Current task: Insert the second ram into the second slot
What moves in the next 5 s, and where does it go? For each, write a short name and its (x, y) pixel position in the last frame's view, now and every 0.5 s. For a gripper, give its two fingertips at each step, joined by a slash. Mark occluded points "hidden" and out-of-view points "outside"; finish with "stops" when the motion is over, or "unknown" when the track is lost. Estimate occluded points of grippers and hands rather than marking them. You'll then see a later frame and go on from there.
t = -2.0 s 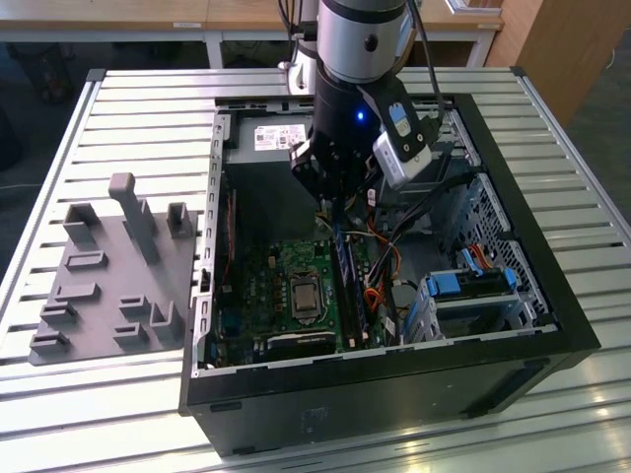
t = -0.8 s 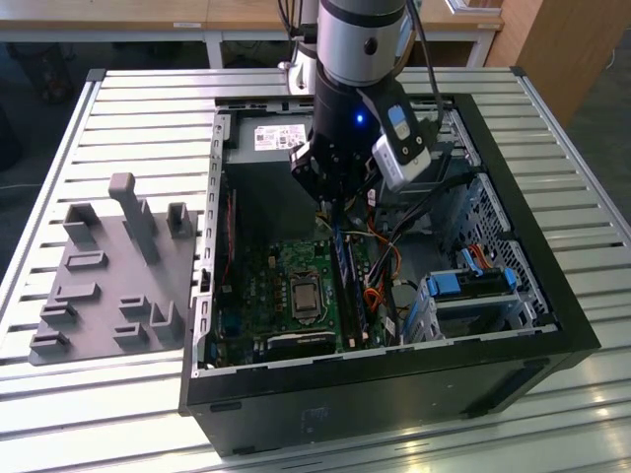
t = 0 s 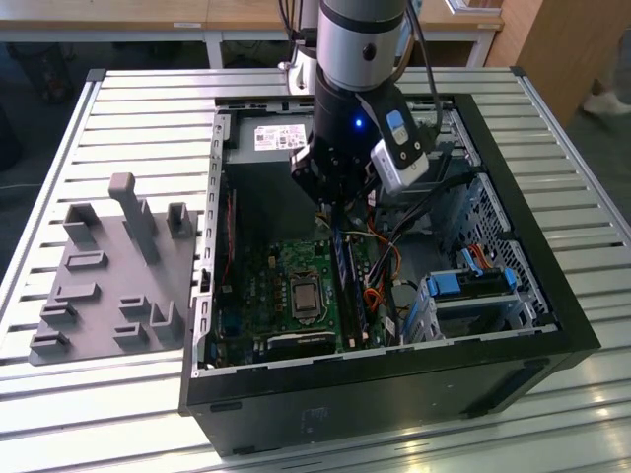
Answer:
blue RAM stick: (341, 256) (341, 257) (341, 261) (340, 266) (340, 266) (340, 268) (339, 272) (339, 279) stops
gripper: (329, 248)/(327, 248) (329, 249)/(327, 249) (329, 250)/(327, 250) (328, 256)/(326, 256) (328, 256)/(326, 256) (327, 257)/(325, 257) (327, 260)/(325, 260) (327, 267)/(325, 267) stops

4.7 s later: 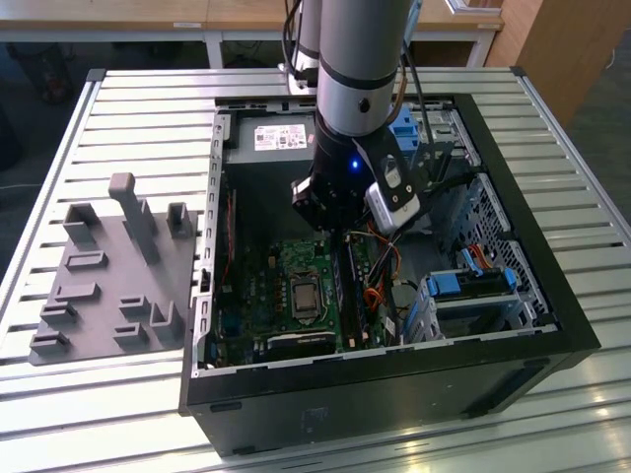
gripper: (328, 270)/(326, 270) (328, 271)/(326, 271) (328, 272)/(325, 272) (328, 274)/(325, 274) (327, 276)/(325, 276) (327, 279)/(324, 279) (327, 281)/(325, 281) (327, 284)/(325, 284) stops

